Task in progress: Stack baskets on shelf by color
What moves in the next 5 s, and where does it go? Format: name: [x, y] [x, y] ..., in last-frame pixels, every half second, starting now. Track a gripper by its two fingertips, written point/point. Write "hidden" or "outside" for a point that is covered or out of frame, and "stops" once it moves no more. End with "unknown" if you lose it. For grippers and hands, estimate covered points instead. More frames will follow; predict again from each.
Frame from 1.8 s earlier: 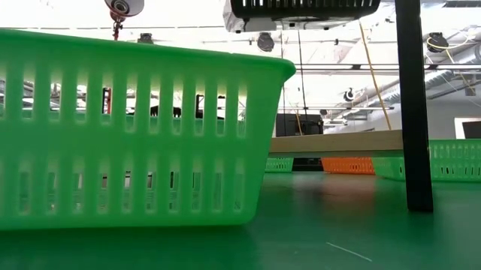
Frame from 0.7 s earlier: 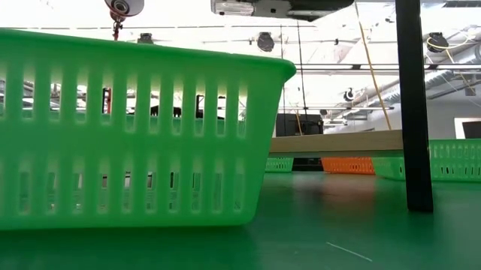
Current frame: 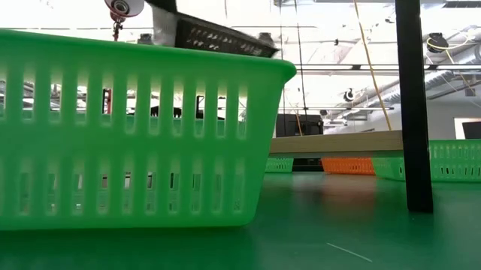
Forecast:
black slotted basket: [212, 49] [192, 66] [188, 98] [181, 109] [178, 110] [177, 112] [176, 116] stops
robot's left gripper: [177, 27]/[177, 27] [157, 37]/[158, 37] [150, 64]/[151, 64] [151, 81]/[151, 80] [148, 80]/[157, 79] [149, 81]/[154, 81] [148, 85]/[150, 85] [152, 41]/[154, 41] [155, 47]/[157, 47] [172, 63]/[173, 63] [157, 121]/[160, 121]
robot's right gripper: outside outside outside outside outside outside outside outside [319, 16]/[316, 16] [319, 19]/[315, 18] [320, 21]/[316, 21]

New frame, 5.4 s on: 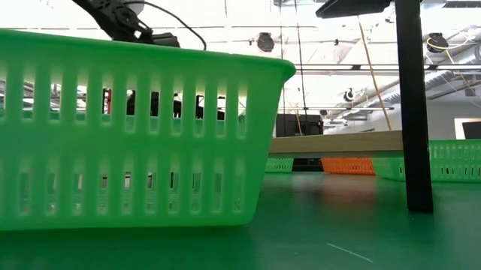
black slotted basket: [175, 117] [175, 117] [175, 117] [175, 117] [175, 117] [175, 117] [175, 117] [175, 115] [177, 96] [183, 45] [198, 19]
wooden shelf with black metal frame: [272, 135] [272, 135] [272, 135] [272, 135] [272, 135] [272, 135] [272, 135] [274, 135] [281, 135] stops
robot's left gripper: [159, 133]/[165, 133] [162, 144]/[167, 146] [161, 155]/[165, 158] [166, 137]/[169, 140] [163, 152]/[165, 156] [162, 135]/[164, 137] [161, 150]/[163, 153] [159, 151]/[159, 151] [160, 82]/[160, 82] [167, 32]/[167, 32] outside
robot's right gripper: [320, 21]/[316, 21] [319, 21]/[316, 21] [319, 21]/[316, 20] [319, 24]/[316, 23] [317, 33]/[313, 32] [317, 33]/[313, 32] [317, 32]/[313, 32] [317, 32]/[313, 32] [316, 31]/[313, 31] [317, 31]/[313, 31] [326, 12]/[323, 14]

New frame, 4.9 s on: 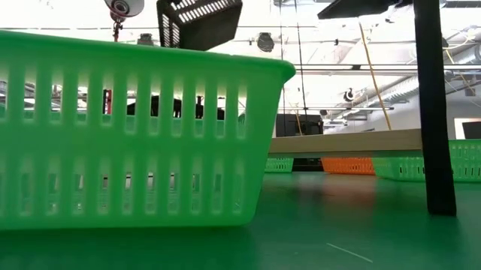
black slotted basket: [199, 19] [195, 22] [181, 54] [178, 95] [177, 108] [176, 115] [175, 117] stops
robot's left gripper: [181, 1]/[182, 1] outside [170, 31]/[171, 31] [176, 61]/[177, 61] [174, 81]/[176, 81] [181, 92]/[192, 92] [191, 37]/[200, 33] outside outside outside outside
robot's right gripper: [322, 18]/[319, 19] outside outside outside outside outside outside [262, 65]/[261, 65] [240, 110]/[240, 110] [237, 116]/[237, 116] [248, 115]/[248, 115]

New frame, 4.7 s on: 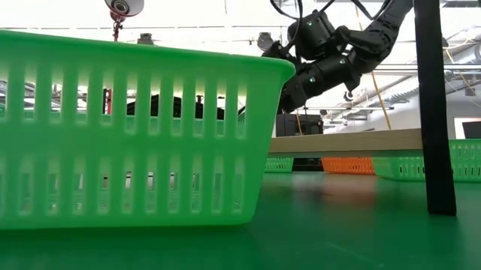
green slotted basket: [266, 160] [266, 160] [266, 160] [267, 159] [272, 151] [273, 119] [269, 70] [266, 21] [259, 48] [252, 74] [247, 94]
robot's left gripper: outside outside [182, 10]/[187, 10] [188, 22]/[194, 23] [197, 19]/[203, 21] [196, 17]/[201, 17] [193, 11]/[200, 10] outside stops
robot's right gripper: [238, 118]/[238, 118] [263, 112]/[263, 112] [287, 133]/[287, 132] [283, 151]/[285, 147] [286, 158]/[286, 158] [293, 114]/[293, 114] [313, 40]/[313, 40] [306, 39]/[306, 39] [294, 64]/[294, 63] [294, 96]/[294, 95] [294, 117]/[293, 117]

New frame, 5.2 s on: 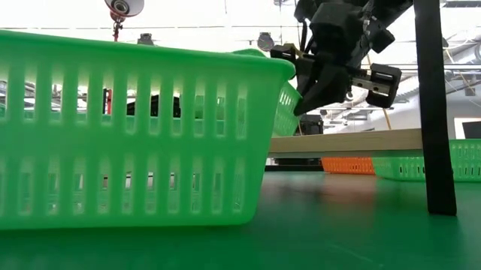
green slotted basket: [247, 94] [234, 109] [232, 112] [230, 114] [229, 115] [232, 114] [238, 113] stops
robot's right gripper: [292, 118]/[291, 117] [285, 124]/[282, 123] [285, 125]/[278, 121] [279, 126]/[272, 121] [279, 125]/[271, 121] [282, 127]/[274, 124] [286, 131]/[278, 127] [287, 114]/[279, 112] [289, 96]/[282, 94] [318, 21]/[314, 21] [331, 10]/[326, 12]

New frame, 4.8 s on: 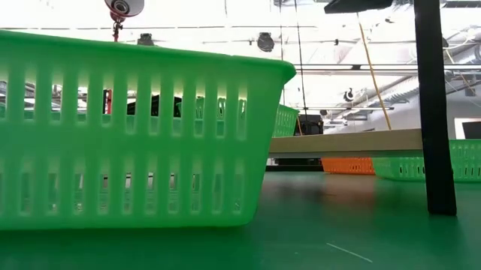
green slotted basket: [132, 130] [132, 130] [131, 131] [132, 114] [176, 39] [234, 30] [237, 50] [233, 61] [229, 70] [225, 76] [228, 110]
robot's left gripper: outside outside outside outside outside [228, 2]/[229, 2] [237, 15]/[238, 14] [232, 27]/[234, 26] [228, 44]/[230, 43] [230, 46]/[231, 45] [229, 47]/[239, 42]
robot's right gripper: [331, 11]/[326, 12] [330, 13]/[325, 14] [329, 14]/[324, 15] [329, 14]/[324, 15] [331, 16]/[326, 17] [344, 32]/[340, 31] [354, 22]/[350, 21] stops

